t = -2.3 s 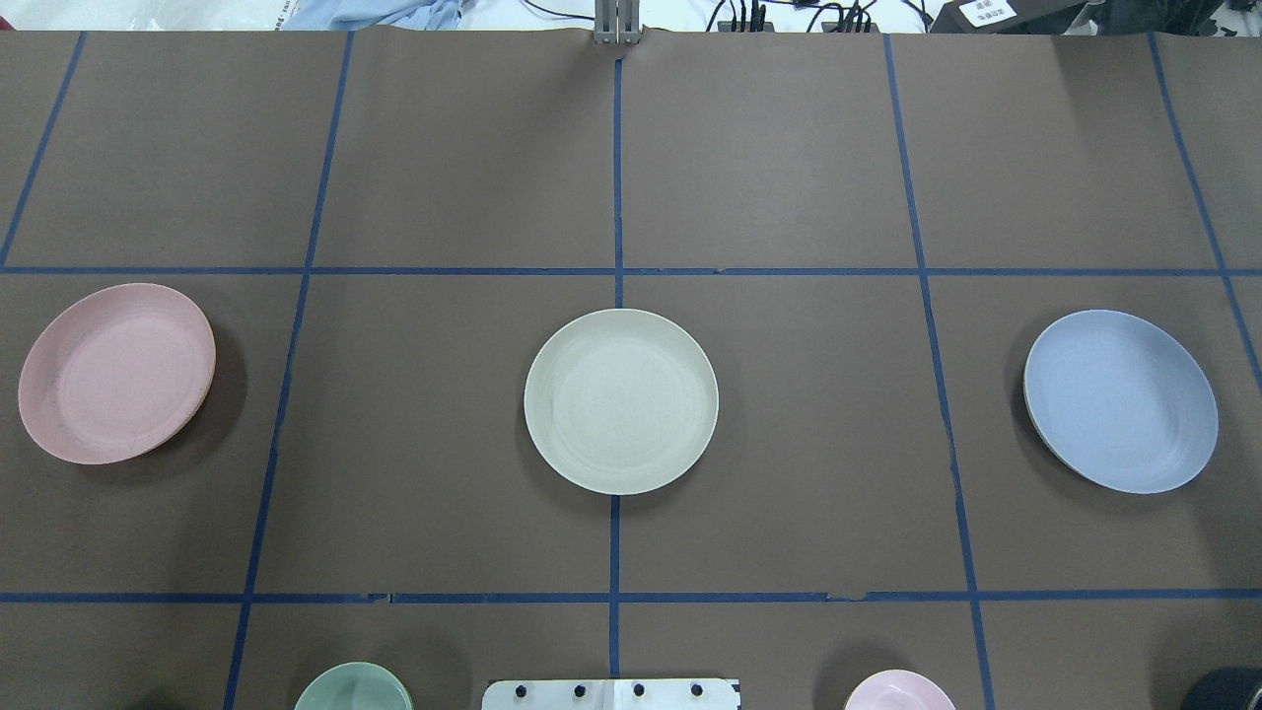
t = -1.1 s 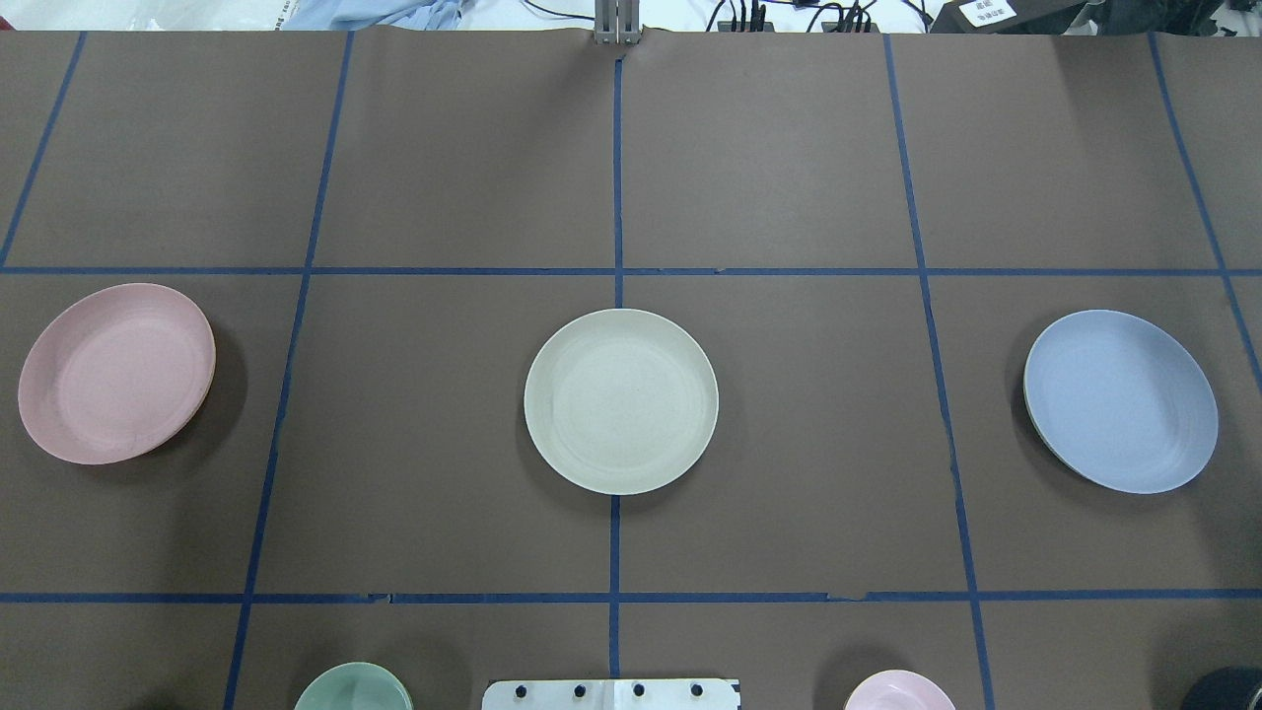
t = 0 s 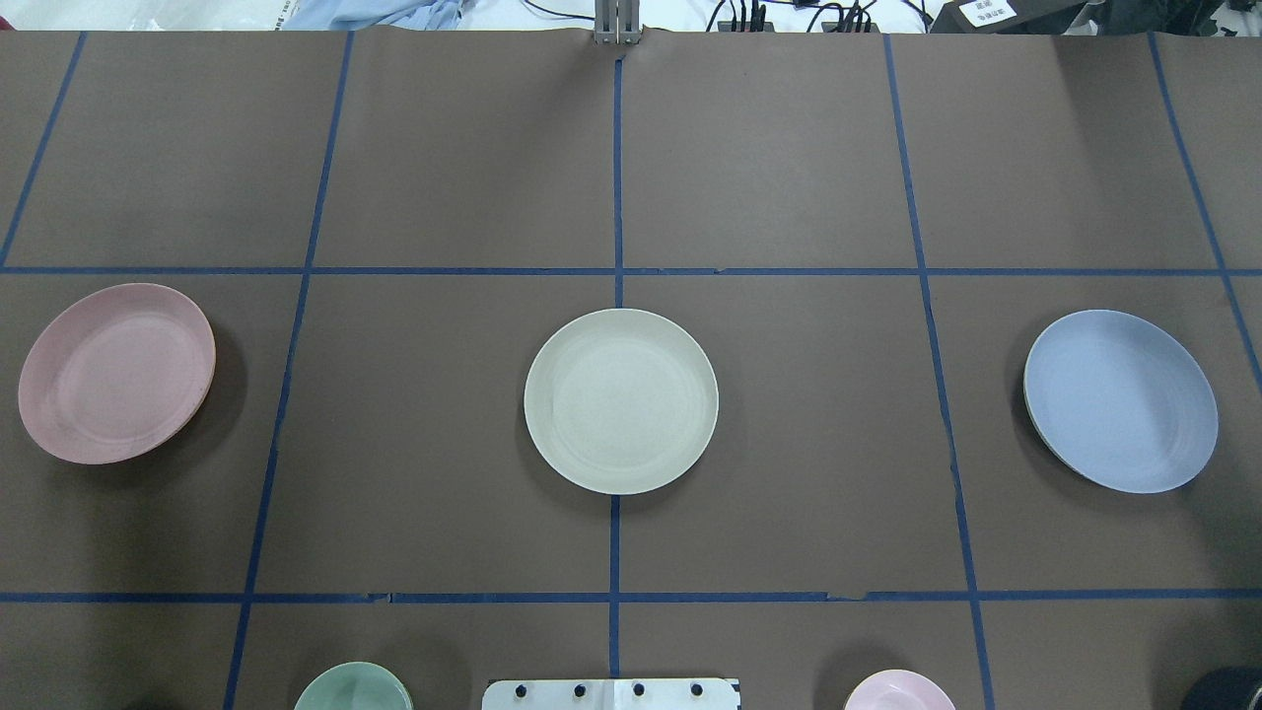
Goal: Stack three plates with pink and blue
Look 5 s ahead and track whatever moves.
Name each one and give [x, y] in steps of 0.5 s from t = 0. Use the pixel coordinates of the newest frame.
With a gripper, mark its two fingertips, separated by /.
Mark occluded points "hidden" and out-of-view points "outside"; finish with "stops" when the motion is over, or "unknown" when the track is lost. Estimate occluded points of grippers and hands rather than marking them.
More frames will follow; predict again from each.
pink plate: [116, 373] [116, 373] [116, 373] [119, 374] [153, 365] [245, 311] [458, 301] [583, 362] [619, 393] stops
robot's left gripper: outside outside/[0, 343] outside/[43, 367] [30, 362]/[52, 365] [62, 351]/[65, 351] [151, 284]/[153, 285] [359, 278]/[362, 278] [497, 364]/[500, 363] [522, 390]/[525, 390] [514, 402]/[549, 400] [430, 320]/[501, 330]

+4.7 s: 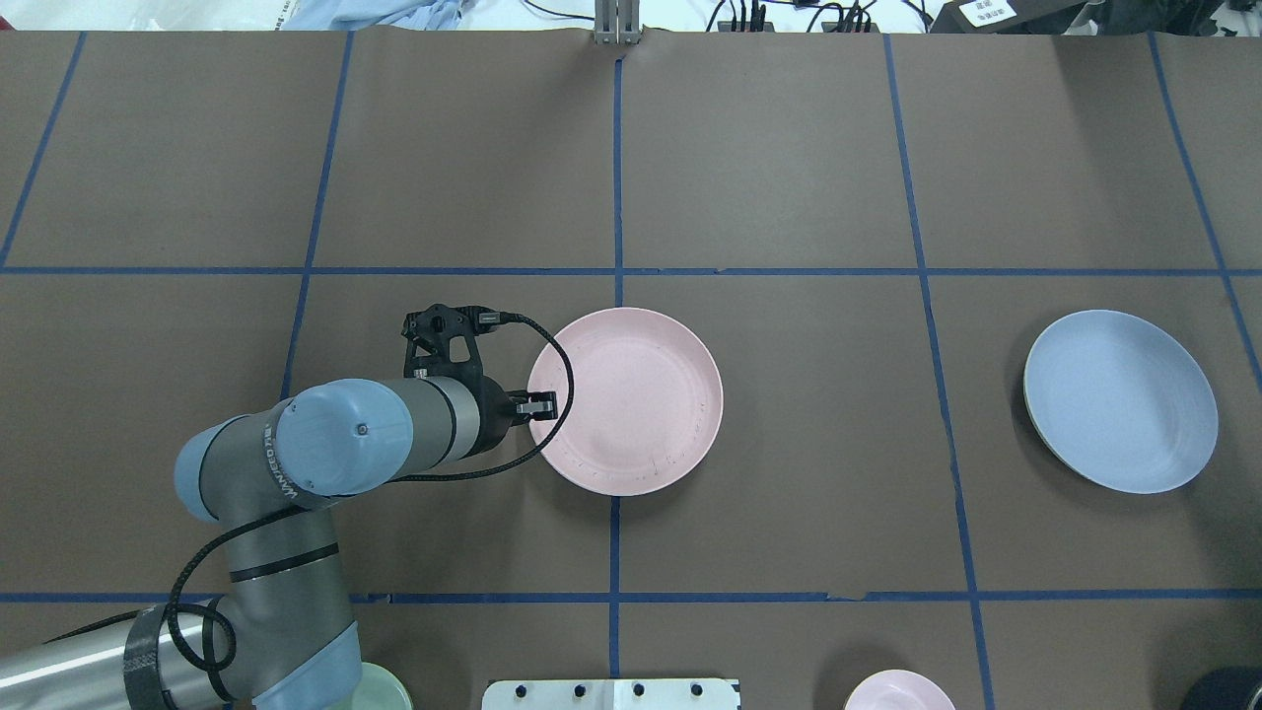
blue plate: [1120, 400] [1120, 400] [1120, 400] [1120, 400] [1120, 403] [1039, 352] [932, 282] [766, 298] [660, 372] [624, 400] [623, 400]
robot's left gripper: [498, 383]/[550, 382] [395, 295]/[466, 309] [363, 272]/[433, 289] [361, 272]/[432, 288] [362, 273]/[433, 290] [363, 275]/[434, 291] [365, 278]/[436, 293] [366, 280]/[437, 294] [366, 281]/[437, 295] [366, 280]/[437, 294] [352, 276]/[423, 291]
robot's right gripper: outside [1227, 276]/outside [1196, 349]/[1258, 349] [1186, 387]/[1229, 386] [1190, 397]/[1204, 397] [1154, 368]/[1157, 368] [1030, 277]/[1032, 277] [850, 297]/[853, 298] [744, 375]/[747, 376] [701, 383]/[727, 387] [733, 317]/[809, 323]

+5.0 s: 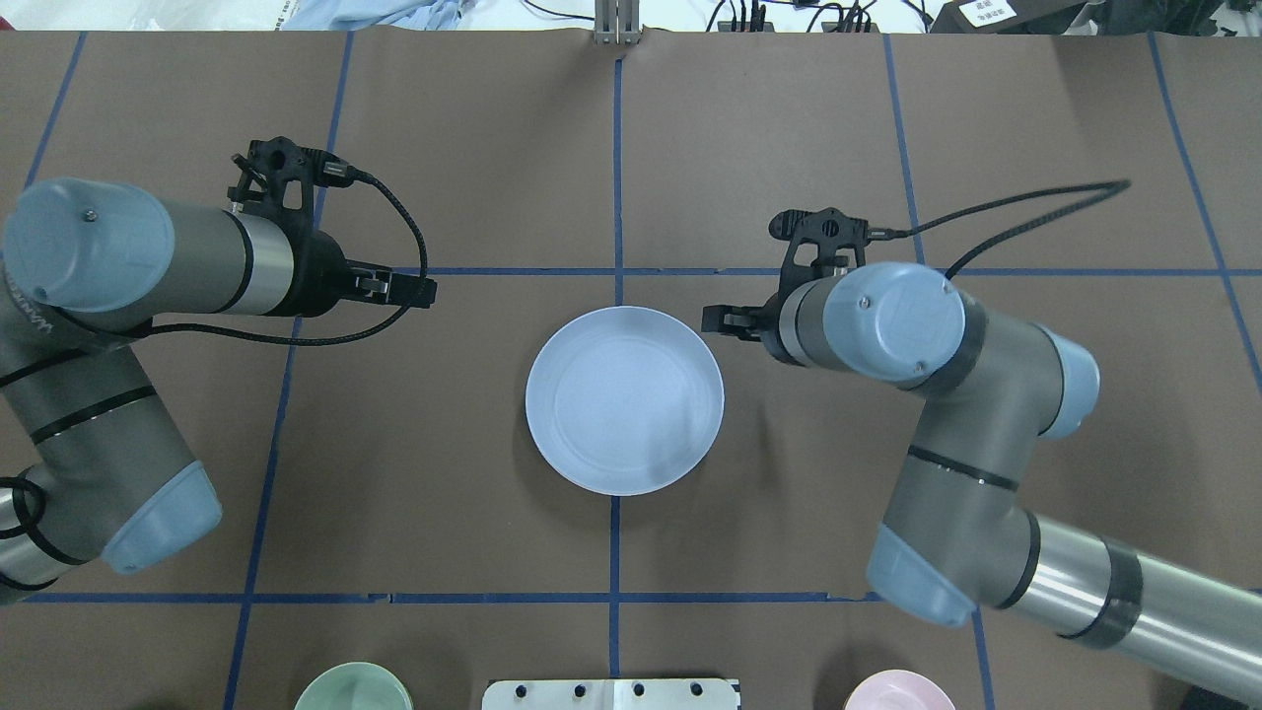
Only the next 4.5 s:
robot's left gripper: [356, 277]/[427, 292] [206, 225]/[276, 257] outside/[3, 234] outside outside outside outside outside stops
robot's right gripper: [723, 325]/[798, 333] [923, 251]/[1000, 236] [1213, 261]/outside outside outside outside outside outside outside outside

